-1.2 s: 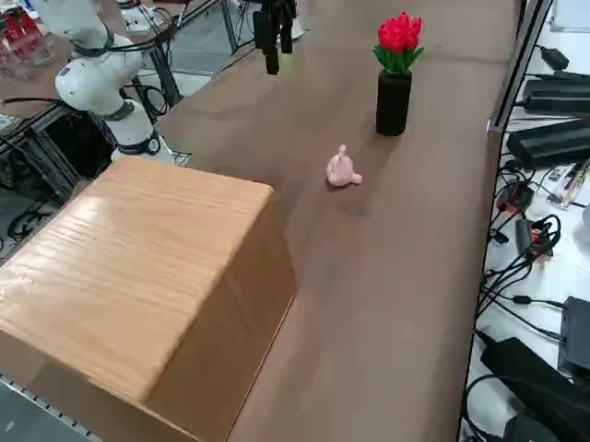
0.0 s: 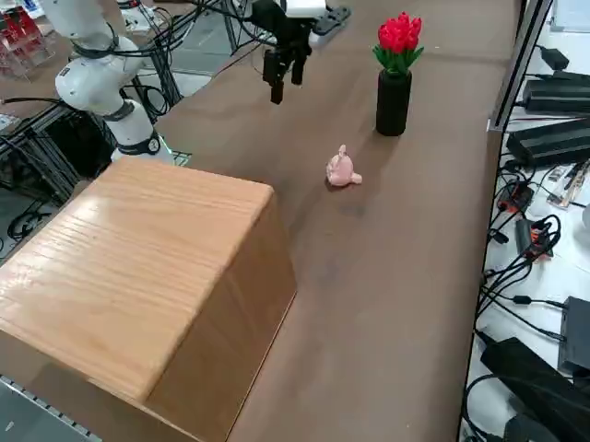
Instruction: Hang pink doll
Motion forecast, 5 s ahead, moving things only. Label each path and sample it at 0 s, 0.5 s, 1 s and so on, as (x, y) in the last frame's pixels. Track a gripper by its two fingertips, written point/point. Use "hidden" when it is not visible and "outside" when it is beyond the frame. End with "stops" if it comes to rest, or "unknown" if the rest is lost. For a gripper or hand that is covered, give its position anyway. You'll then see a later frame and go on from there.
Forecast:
pink doll: (342, 168) (342, 168) (342, 168) (342, 168) (342, 168) (343, 170) (339, 166) (334, 159) (322, 157) (298, 167) (293, 171)
gripper: (277, 102)/(298, 84) (302, 98)/(328, 88) (326, 118)/(355, 114) (330, 147)/(359, 147) (328, 156)/(354, 157) (334, 163)/(350, 164) (343, 165)/(345, 165) (350, 150)/(351, 150) (329, 150)/(331, 150) (300, 154)/(302, 155) (290, 160)/(292, 161)

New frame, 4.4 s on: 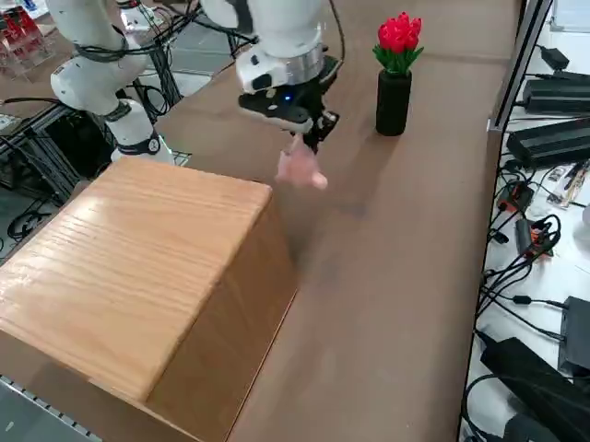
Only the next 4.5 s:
pink doll: (300, 166) (294, 170) (289, 175) (283, 180) (282, 188) (281, 196) (279, 204) stops
gripper: (308, 151)/(309, 152) (290, 160)/(292, 160) (292, 158)/(294, 159) (290, 161)/(291, 162) (286, 165)/(288, 166) (285, 168)/(287, 168) (276, 167)/(294, 171) (274, 143)/(316, 141) (283, 99)/(326, 83) (286, 56)/(307, 33)

